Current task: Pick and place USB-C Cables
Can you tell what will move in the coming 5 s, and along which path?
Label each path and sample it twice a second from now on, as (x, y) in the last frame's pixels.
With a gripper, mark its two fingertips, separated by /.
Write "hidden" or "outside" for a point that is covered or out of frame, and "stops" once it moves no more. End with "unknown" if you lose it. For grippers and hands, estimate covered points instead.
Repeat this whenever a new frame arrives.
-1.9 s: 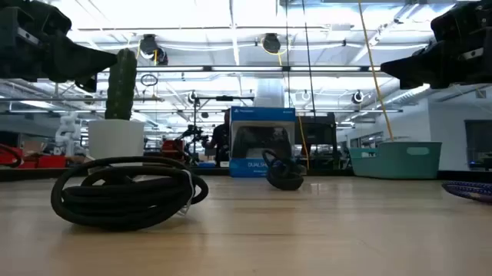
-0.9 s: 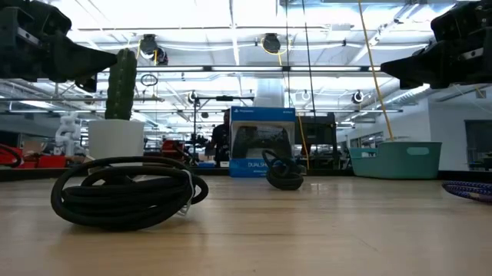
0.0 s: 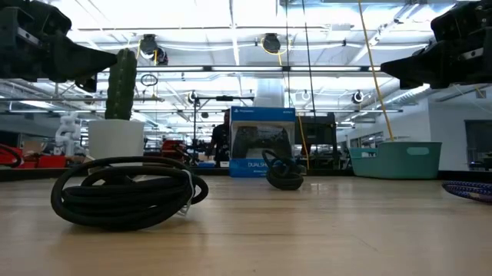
robot's left gripper: (116, 58)/(116, 58) (116, 58)/(116, 58) (116, 58)/(116, 58) (111, 11)/(111, 10) outside outside outside outside outside outside outside
robot's right gripper: (387, 74)/(387, 74) (387, 74)/(387, 74) (387, 74)/(387, 74) (387, 74)/(387, 74) (387, 74)/(387, 74) (387, 74)/(387, 74) (386, 75)/(386, 75) (386, 75)/(386, 75) (389, 30)/(389, 30) outside outside

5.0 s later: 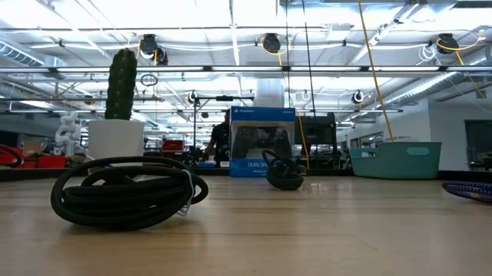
coiled black cable with white tie: (129, 193) (129, 193) (129, 193) (129, 193) (129, 193) (129, 193) (129, 193) (124, 193) (116, 193) (115, 192) (187, 86)
robot's left gripper: outside outside outside outside outside (97, 117)/(57, 109) (135, 140)/(74, 144) (125, 189)/(42, 213) (103, 219)/(60, 234) (93, 223)/(80, 228) (176, 96)/(170, 96)

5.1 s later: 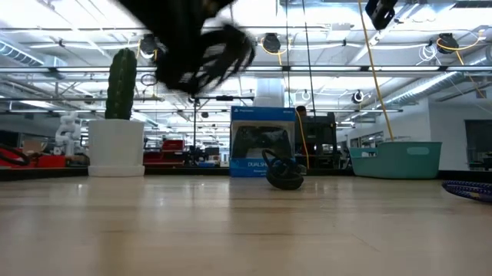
coiled black cable with white tie: (204, 59) (210, 42) (216, 25) (228, 12) (264, 19) (292, 28) (291, 28) (291, 30) (291, 34) (291, 32) (292, 28)
robot's left gripper: (200, 60)/(195, 58) outside outside outside outside (301, 3)/(300, 1) (300, 15)/(300, 14) (299, 17)/(299, 16) (299, 20)/(299, 19) (299, 20)/(299, 19) (292, 12)/(290, 3)
robot's right gripper: outside outside (351, 3)/(351, 3) (333, 7)/(333, 7) (327, 9)/(327, 9) (326, 12)/(320, 25) (311, 12)/(307, 26) (297, 26)/(296, 34) (291, 32)/(291, 37) (291, 34)/(291, 35) (293, 29)/(293, 29)

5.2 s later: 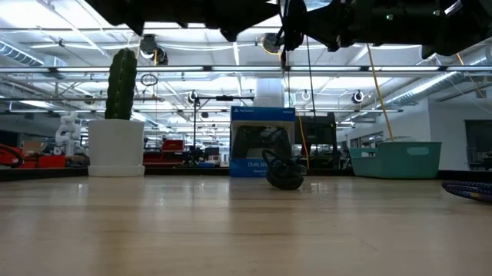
coiled black cable with white tie: (292, 27) (292, 28) (292, 29) (317, 36) (357, 61) (380, 88) (378, 106) (376, 124) (374, 136) (377, 141) (383, 154)
robot's left gripper: (277, 5)/outside (246, 7)/outside (222, 12)/outside (222, 12)/outside (223, 10)/outside (223, 9)/outside (223, 9)/outside (223, 9)/outside (223, 9)/outside stops
robot's right gripper: (295, 23)/(295, 24) (296, 27)/(296, 29) (290, 37)/(289, 38) (314, 33)/(314, 34) (363, 70)/(363, 71) (379, 92)/(379, 92) (385, 118)/(386, 118) (379, 122)/(380, 122) (377, 130)/(379, 130) (381, 134)/(382, 133) (390, 147)/(391, 147)

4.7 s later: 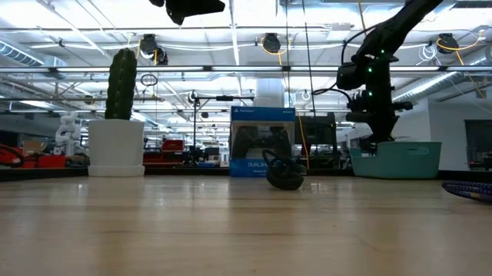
coiled black cable with white tie: (378, 146) (386, 159) hidden hidden hidden hidden hidden hidden hidden hidden hidden
robot's left gripper: (225, 6)/outside (225, 5)/outside (225, 5)/outside (225, 6)/outside (226, 2)/outside (226, 2)/outside (225, 2)/outside outside (228, 13)/outside (226, 21)/outside (226, 19)/outside
robot's right gripper: (385, 139)/(386, 138) (389, 149)/(392, 147) (387, 143)/(394, 139) (385, 107)/(393, 106) (389, 84)/(397, 86) (413, 59)/(420, 66) (477, 51)/(486, 60) outside outside outside outside

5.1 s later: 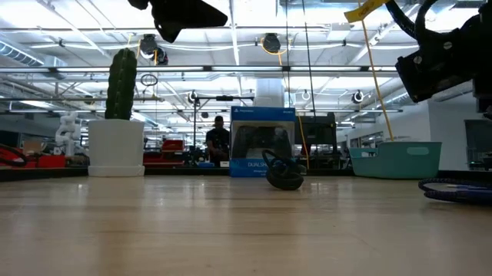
purple braided cable: (467, 192) (458, 156) (440, 86) (429, 61) (409, 55) (377, 21) (364, 5) (365, 38) (367, 67) (376, 85) (384, 99)
robot's left gripper: (226, 19)/outside (226, 19)/outside (232, 29)/(229, 10) (238, 41)/(236, 27) (239, 43)/(238, 31) (240, 46)/(239, 34) stops
robot's right gripper: outside outside (449, 82)/(448, 83) (423, 60)/(423, 61) (397, 70)/(398, 71) (368, 23)/(369, 24) (357, 14)/(358, 15) (355, 46)/(356, 46) (365, 72)/(366, 72) (371, 87)/(371, 87) (381, 103)/(382, 103)

